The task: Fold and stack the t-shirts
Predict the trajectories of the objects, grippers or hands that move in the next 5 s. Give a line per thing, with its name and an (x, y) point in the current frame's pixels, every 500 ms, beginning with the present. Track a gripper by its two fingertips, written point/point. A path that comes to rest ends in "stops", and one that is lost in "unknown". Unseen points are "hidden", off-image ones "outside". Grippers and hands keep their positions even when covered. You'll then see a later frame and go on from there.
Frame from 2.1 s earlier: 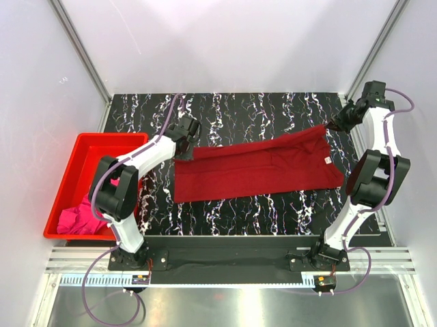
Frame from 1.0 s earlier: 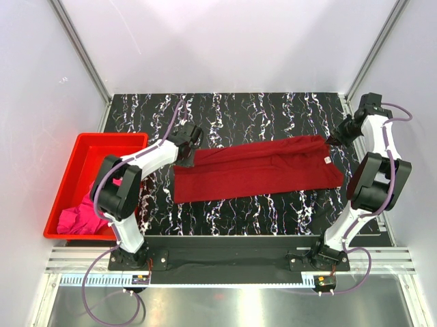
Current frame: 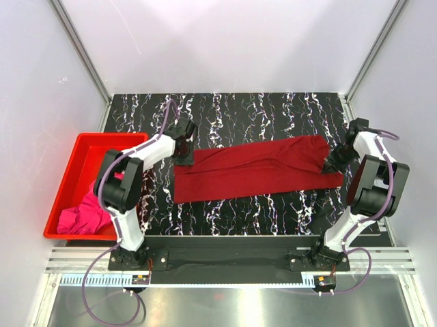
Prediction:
left gripper: (182, 165)/(186, 165) (180, 162)/(186, 162) (179, 161)/(185, 161) (179, 160)/(183, 160) (180, 158)/(182, 158) (180, 157)/(182, 156) (180, 157)/(182, 156) (180, 157)/(182, 156) (180, 157)/(182, 156) (180, 155)/(183, 154) (177, 154)/(186, 150)
right gripper: (322, 170)/(324, 172) (326, 151)/(333, 162) (319, 141)/(324, 147) (316, 137)/(320, 143) (318, 139)/(322, 143) (320, 138)/(323, 141) (317, 138)/(321, 142) (314, 139)/(318, 143) (318, 141)/(321, 144) (324, 137)/(327, 139) (323, 135)/(332, 143)

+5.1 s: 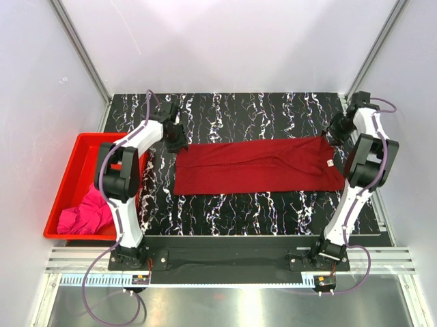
left gripper: (176, 153)/(187, 149) (174, 159)/(185, 156) (180, 159)/(191, 158) (185, 154)/(197, 154) (177, 158)/(188, 156) (177, 161)/(188, 158) (176, 162)/(186, 159) (174, 159)/(185, 157) (176, 158)/(188, 157) (182, 158)/(195, 158) (199, 157)/(212, 158)
right gripper: (322, 134)/(333, 144) (321, 146)/(331, 158) (318, 159)/(328, 169) (321, 167)/(328, 172) (327, 169)/(330, 172) (333, 169)/(335, 172) (334, 173)/(338, 176) (324, 175)/(334, 184) (308, 156)/(320, 165) (292, 157)/(302, 163) (294, 160)/(301, 163)

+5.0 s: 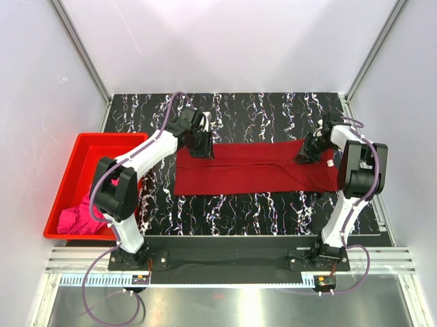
left gripper: (200, 157)/(213, 158) (227, 165)/(239, 161) (256, 173)/(267, 165) (285, 181)/(295, 168) (288, 183)/(296, 170) (290, 183)/(298, 171) (290, 185)/(298, 173) (289, 185)/(296, 175) stops
right gripper: (294, 160)/(300, 163) (303, 166)/(312, 175) (313, 173)/(324, 187) (323, 180)/(336, 200) (322, 182)/(335, 201) (324, 185)/(331, 198) (324, 188)/(328, 198) (324, 188)/(327, 197) stops

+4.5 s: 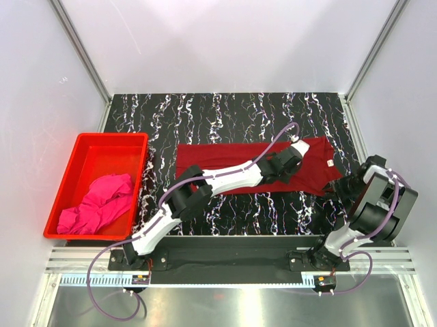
left gripper: (286, 183)/(292, 175) (289, 184)/(295, 176) (290, 183)/(295, 178) (291, 182)/(294, 179) (289, 182)/(291, 180) (284, 180)/(287, 178) (282, 175)/(285, 173) (280, 170)/(283, 168) (277, 165)/(280, 164) (273, 159)/(277, 157) (276, 157)/(282, 155)
right gripper: (323, 188)/(326, 197) (322, 190)/(325, 195) (322, 191)/(324, 194) (322, 191)/(324, 194) (324, 188)/(326, 191) (330, 180)/(332, 183) (329, 170)/(331, 173) (329, 161)/(330, 163) (327, 152)/(330, 156) (322, 147)/(327, 152) (314, 146)/(318, 151)

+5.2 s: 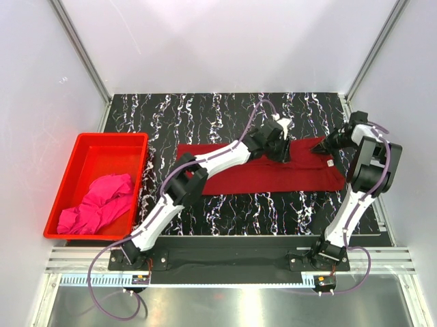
left gripper: (281, 162)/(290, 161) (277, 163)/(286, 164) (224, 130)/(233, 127) (183, 153)/(195, 153) (177, 155)/(189, 154) (175, 158)/(187, 156) (177, 159)/(183, 158) (175, 159)/(180, 158) (171, 158)/(177, 156) (166, 157)/(174, 155) (165, 157)/(173, 154)
right gripper: (312, 149)/(316, 153) (328, 136)/(337, 146) (323, 131)/(331, 138) (324, 132)/(330, 138) (321, 136)/(327, 140) (322, 138)/(327, 141) (324, 140)/(328, 142) (307, 141)/(313, 144) (275, 141)/(286, 147) (242, 142)/(259, 150) (237, 144)/(259, 154)

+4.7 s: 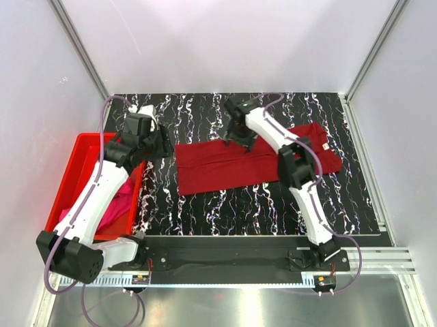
dark red t-shirt: (255, 160) (259, 171) (263, 182) (266, 190) (257, 176) (244, 166) (239, 168) stops
left gripper: (164, 157)/(172, 154) (166, 157)/(175, 154) (169, 158)/(177, 154) (171, 159)/(180, 155) (172, 162)/(182, 158) (182, 175)/(193, 173) (189, 192)/(202, 190) (192, 207)/(205, 205) (195, 216)/(207, 213) (197, 218)/(207, 216) (198, 219)/(208, 218)
right gripper: (226, 142)/(247, 151) (248, 145)/(270, 156) (269, 148)/(294, 161) (287, 149)/(313, 164) (267, 132)/(289, 141) (241, 116)/(262, 120) (244, 145)/(264, 149) (256, 199)/(271, 204) (260, 226)/(272, 231) (259, 227)/(269, 232) (258, 228)/(267, 233)

